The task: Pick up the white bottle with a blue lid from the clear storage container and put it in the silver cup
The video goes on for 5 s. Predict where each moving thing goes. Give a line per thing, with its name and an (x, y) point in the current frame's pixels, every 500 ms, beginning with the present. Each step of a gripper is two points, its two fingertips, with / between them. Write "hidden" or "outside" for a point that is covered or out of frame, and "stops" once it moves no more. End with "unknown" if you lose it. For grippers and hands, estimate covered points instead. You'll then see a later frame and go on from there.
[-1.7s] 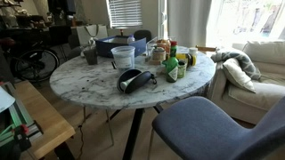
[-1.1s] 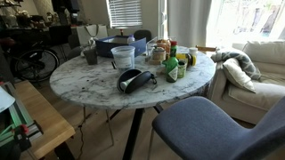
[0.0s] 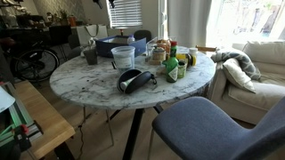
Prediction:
white bottle with blue lid: (131, 43) (131, 43) (131, 43) (131, 43) (131, 43) (131, 43) (131, 43) (131, 43) (130, 39) (129, 34) (132, 24)
gripper: (113, 8)/(102, 9) (116, 8)/(105, 8) (120, 12)/(110, 13) (122, 32)/(114, 33) (124, 32)/(116, 32) (128, 32)/(120, 32) (134, 35)/(126, 34) (134, 36)/(129, 35) (135, 37)/(132, 36) (132, 26)/(129, 26) (134, 16)/(131, 16)

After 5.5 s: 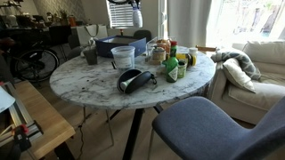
white bottle with blue lid: (137, 18) (146, 5) (146, 4) (142, 8) (136, 15) (126, 20) (125, 24) (123, 32) (123, 36) (125, 46) (126, 59)
gripper: (140, 8)/(136, 9) outside outside outside (136, 1)/(132, 3) (128, 5)/(124, 6) (129, 7)/(124, 9) (124, 20)/(120, 20) (126, 22)/(122, 22) (126, 27)/(123, 27) (128, 26)/(120, 26)

